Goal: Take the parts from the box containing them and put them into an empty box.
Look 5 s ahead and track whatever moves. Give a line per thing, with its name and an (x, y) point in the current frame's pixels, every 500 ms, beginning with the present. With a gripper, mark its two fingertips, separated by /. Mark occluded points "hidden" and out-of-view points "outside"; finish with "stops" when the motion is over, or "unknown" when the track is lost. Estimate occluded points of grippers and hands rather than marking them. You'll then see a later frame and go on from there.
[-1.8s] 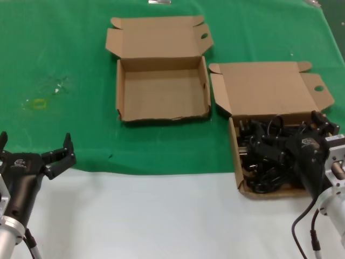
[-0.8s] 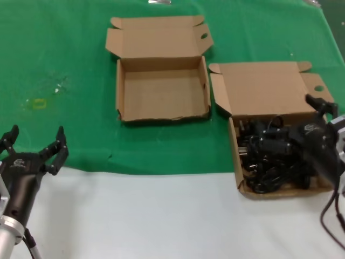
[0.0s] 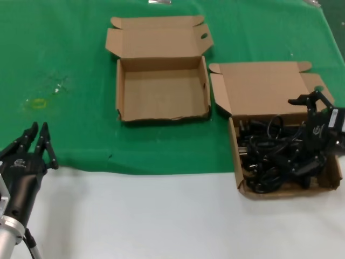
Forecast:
black bundled power cord: (281, 141) (281, 141) (281, 141) (281, 141) (281, 141) (277, 134) (265, 115) (252, 96) (233, 81) (207, 79) (182, 77)
robot's right gripper: (275, 155)/(291, 103) (291, 162)/(288, 108) (298, 158)/(290, 107) (295, 154)/(288, 110) (287, 152)/(283, 127) (286, 150)/(284, 138) (285, 135)/(284, 128) (269, 107)/(269, 99) (227, 86)/(227, 78) (186, 79)/(186, 72) (171, 82)/(171, 74)

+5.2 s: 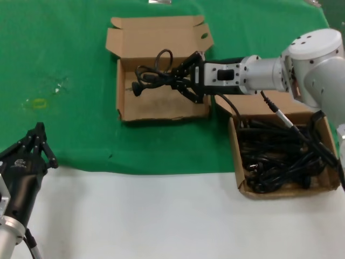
black bundled power cord: (171, 77) (171, 85) (170, 94) (170, 97) stops
robot's left gripper: (35, 128)/(39, 128) (35, 128)/(39, 128) (35, 128)/(39, 128) (35, 128)/(39, 128) (32, 128)/(41, 128) (25, 129)/(48, 129) (11, 134)/(59, 133) (4, 136)/(64, 135) stops
robot's right gripper: (170, 83)/(170, 75) (169, 86)/(169, 79) (167, 90)/(167, 76) (168, 96)/(168, 68) (171, 104)/(171, 60) (175, 109)/(183, 62) (185, 114)/(207, 72) (204, 118)/(236, 84) (227, 122)/(270, 98) (255, 125)/(306, 111) (263, 125)/(316, 114)

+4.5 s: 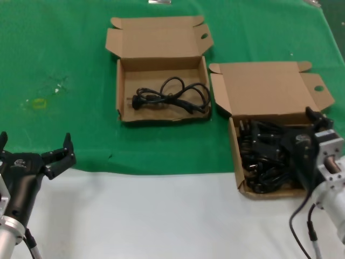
robot's right gripper: (255, 125)/(306, 111) (263, 125)/(316, 114) stops

